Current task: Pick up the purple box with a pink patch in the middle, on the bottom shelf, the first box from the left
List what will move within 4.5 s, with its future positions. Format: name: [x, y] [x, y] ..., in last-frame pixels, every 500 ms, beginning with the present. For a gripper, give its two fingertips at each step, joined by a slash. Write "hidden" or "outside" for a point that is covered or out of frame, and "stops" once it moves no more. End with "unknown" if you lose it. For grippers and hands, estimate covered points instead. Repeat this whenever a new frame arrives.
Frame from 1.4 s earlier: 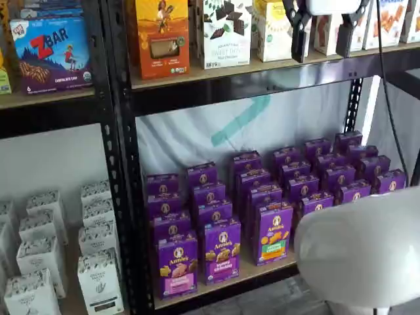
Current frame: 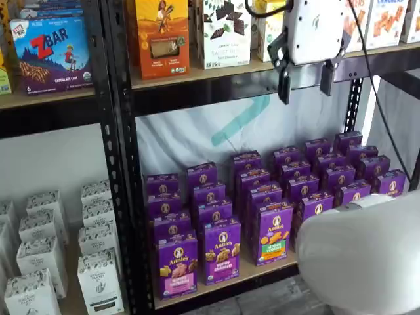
white gripper with black fingers: [286, 103]/[327, 95] [273, 137]/[311, 130] [259, 171]/[294, 164] [248, 201]/[282, 194] [243, 223]/[276, 216] [235, 234]/[268, 227] [227, 246]/[259, 238] [219, 257]/[250, 249] [208, 251]/[239, 243] [202, 247]/[232, 239]

